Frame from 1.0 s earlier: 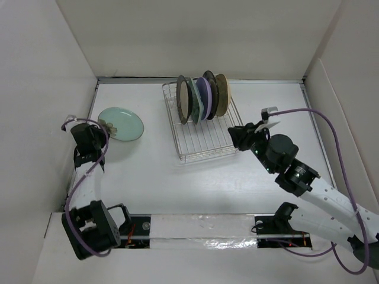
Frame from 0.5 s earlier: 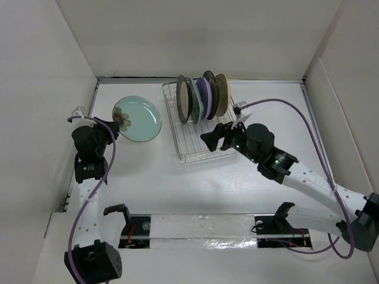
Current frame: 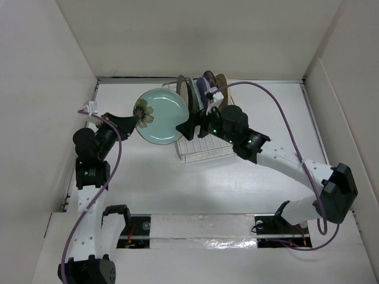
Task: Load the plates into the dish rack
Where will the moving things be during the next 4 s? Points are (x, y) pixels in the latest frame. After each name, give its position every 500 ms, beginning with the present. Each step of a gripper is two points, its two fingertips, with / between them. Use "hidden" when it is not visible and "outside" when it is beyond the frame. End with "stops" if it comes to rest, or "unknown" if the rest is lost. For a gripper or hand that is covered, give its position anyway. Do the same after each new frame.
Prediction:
light green flower plate: (161, 116) (166, 118) (165, 118) (176, 101) (180, 80) (174, 89) (170, 99) hidden (172, 105)
robot's left gripper: (135, 116)/(136, 116) (136, 112)/(138, 112) (137, 114)/(149, 110) (128, 107)/(143, 101) (147, 111)/(149, 111) (154, 120)/(160, 120) (147, 118)/(155, 118) (146, 118)/(155, 117) (141, 117)/(152, 116)
robot's right gripper: (176, 127)/(189, 120) (180, 121)/(181, 121) (182, 122)/(182, 122) (192, 109)/(192, 109) (198, 83)/(199, 83) (188, 92)/(188, 92) (183, 103)/(184, 103) (171, 109)/(180, 109) (170, 95)/(193, 95)

